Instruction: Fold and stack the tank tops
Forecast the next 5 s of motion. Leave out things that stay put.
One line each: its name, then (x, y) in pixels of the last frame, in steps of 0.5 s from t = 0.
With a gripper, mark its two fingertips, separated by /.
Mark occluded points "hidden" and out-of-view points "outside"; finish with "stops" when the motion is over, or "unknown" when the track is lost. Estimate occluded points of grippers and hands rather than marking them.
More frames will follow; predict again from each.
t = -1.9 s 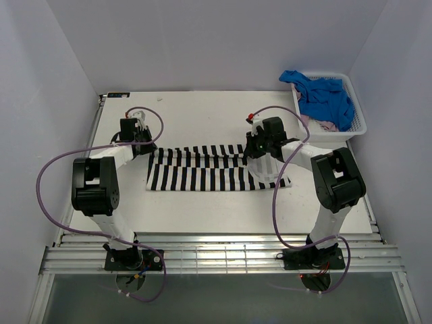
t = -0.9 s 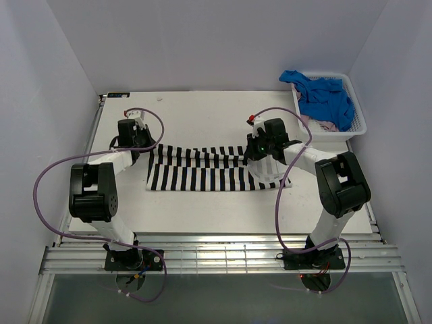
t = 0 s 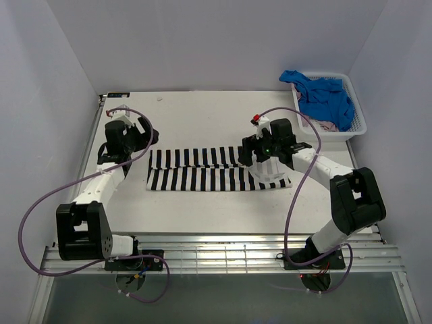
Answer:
black and white striped tank top: (218, 170) (218, 170) (219, 168) (214, 173) (212, 177) (212, 177) (209, 175) (210, 168) (213, 161) stops
robot's left gripper: (140, 139)/(158, 133) (164, 155)/(179, 148) (160, 154)/(175, 145) (158, 179)/(171, 165) (175, 216)/(187, 198) (184, 213)/(198, 195) (177, 200)/(194, 185) (172, 198)/(190, 184) (176, 206)/(195, 194) (171, 212)/(189, 201) (185, 208)/(187, 207)
robot's right gripper: (239, 159)/(253, 152) (235, 149)/(251, 146) (240, 148)/(256, 148) (226, 136)/(240, 135) (198, 127)/(210, 126) (198, 126)/(211, 124) (215, 151)/(230, 147) (218, 158)/(233, 157) (219, 141)/(232, 137) (229, 188)/(243, 184) (227, 209)/(244, 208)

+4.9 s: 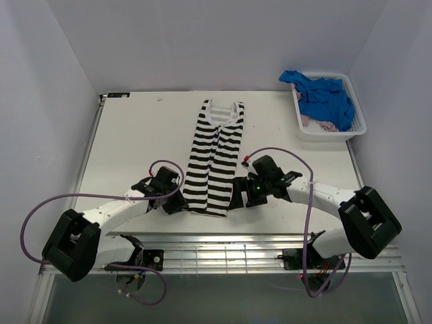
black and white striped tank top: (215, 160) (214, 162) (213, 163) (212, 164) (213, 165) (214, 156) (215, 146) (216, 142) (216, 139) stops
robot's left gripper: (182, 209)/(188, 206) (185, 211)/(185, 211) (183, 213)/(183, 213) (184, 214)/(184, 214) (185, 215)/(185, 215) (192, 196)/(192, 196) (198, 164)/(199, 164) (198, 143)/(198, 143) (198, 133)/(198, 133) (199, 132)/(199, 132) (195, 133)/(200, 130)
robot's right gripper: (229, 207)/(245, 205) (223, 212)/(239, 212) (220, 218)/(230, 218) (220, 219)/(225, 219) (228, 218)/(228, 218) (229, 200)/(229, 200) (231, 163)/(231, 163) (235, 144)/(235, 144) (234, 136)/(235, 136) (233, 133)/(233, 133) (231, 132)/(233, 132)

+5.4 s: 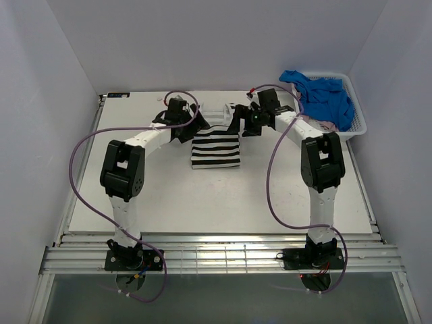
black and white striped tank top: (216, 138) (216, 138) (215, 141) (214, 143) (213, 144) (214, 144) (217, 150) (219, 157) (219, 153) (218, 147) (218, 144)
robot's left gripper: (194, 136)/(209, 126) (197, 159)/(212, 148) (195, 170)/(209, 158) (189, 166)/(205, 155) (190, 177)/(200, 170) (197, 173)/(197, 173) (198, 180)/(198, 180) (199, 165)/(199, 165) (196, 148)/(196, 148) (196, 134)/(196, 134) (197, 130)/(197, 130)
robot's right gripper: (227, 132)/(241, 135) (217, 152)/(230, 153) (221, 166)/(233, 168) (227, 168)/(241, 168) (231, 171)/(245, 173) (238, 171)/(240, 172) (243, 179)/(243, 179) (248, 168)/(248, 168) (244, 141)/(244, 142) (241, 126)/(241, 126) (238, 123)/(238, 123)

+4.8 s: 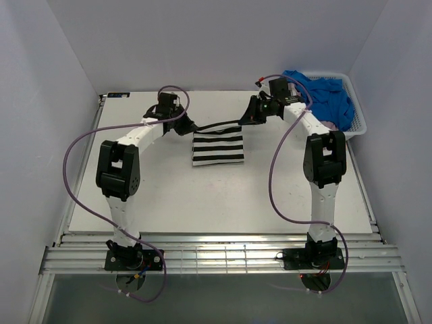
black and white striped tank top: (218, 144) (217, 144) (217, 142) (217, 143) (216, 145) (210, 145) (194, 138) (178, 132) (160, 125) (138, 118) (135, 116)
robot's left gripper: (197, 129)/(197, 129) (195, 134)/(197, 132) (189, 131)/(203, 120) (202, 149)/(215, 138) (199, 158)/(213, 147) (189, 149)/(205, 140) (193, 149)/(199, 147) (182, 139)/(182, 139) (143, 124)/(143, 124) (124, 117)/(124, 117) (117, 113)/(118, 113)
robot's right gripper: (240, 123)/(240, 123) (235, 127)/(238, 128) (231, 118)/(242, 122) (222, 142)/(233, 146) (226, 156)/(237, 159) (231, 144)/(243, 143) (235, 147)/(248, 147) (241, 148)/(256, 146) (248, 143)/(264, 139) (250, 143)/(267, 140) (252, 139)/(268, 136)

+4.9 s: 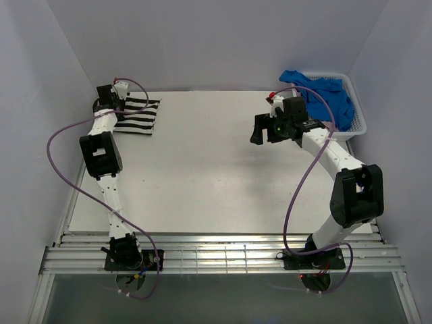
blue tank top: (323, 99) (323, 99) (323, 99) (323, 99) (323, 99) (322, 98) (318, 96) (310, 86) (277, 75) (213, 133) (234, 158)
robot's left gripper: (119, 113)/(119, 113) (102, 110)/(120, 114) (102, 83)/(123, 81) (130, 113)/(145, 107) (135, 111)/(150, 106) (138, 111)/(153, 106) (140, 110)/(156, 106) (148, 110)/(163, 105) (156, 126)/(169, 118) (150, 135)/(164, 126) (167, 171)/(181, 161)
robot's right gripper: (251, 140)/(268, 137) (271, 111)/(290, 111) (307, 83)/(327, 86) (314, 97)/(333, 97) (312, 94)/(331, 96) (316, 96)/(327, 98) (323, 93)/(324, 93) (318, 62)/(319, 62) (269, 17)/(270, 16) (252, 91)/(252, 90) (254, 150)/(271, 150)

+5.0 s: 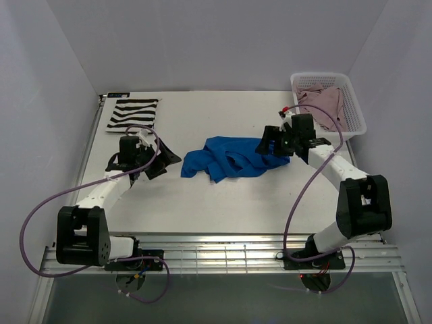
blue tank top: (234, 158) (232, 160) (232, 160) (229, 152) (224, 137) (221, 142) (218, 159) (216, 176) stops
robot's left gripper: (166, 169)/(180, 159) (176, 178)/(190, 168) (188, 172)/(188, 171) (177, 152)/(177, 152) (141, 105)/(141, 105) (130, 102)/(130, 102) (159, 163)/(175, 152) (154, 156)/(171, 145) (156, 165)/(171, 154) (160, 156)/(171, 147) (166, 151)/(166, 151)
robot's right gripper: (256, 150)/(273, 151) (217, 150)/(233, 140) (217, 153)/(222, 149) (238, 133)/(238, 133) (283, 105)/(283, 105) (297, 105)/(297, 105) (253, 141)/(269, 138) (257, 147)/(275, 145) (254, 157)/(272, 158) (254, 159)/(268, 161) (262, 153)/(262, 153)

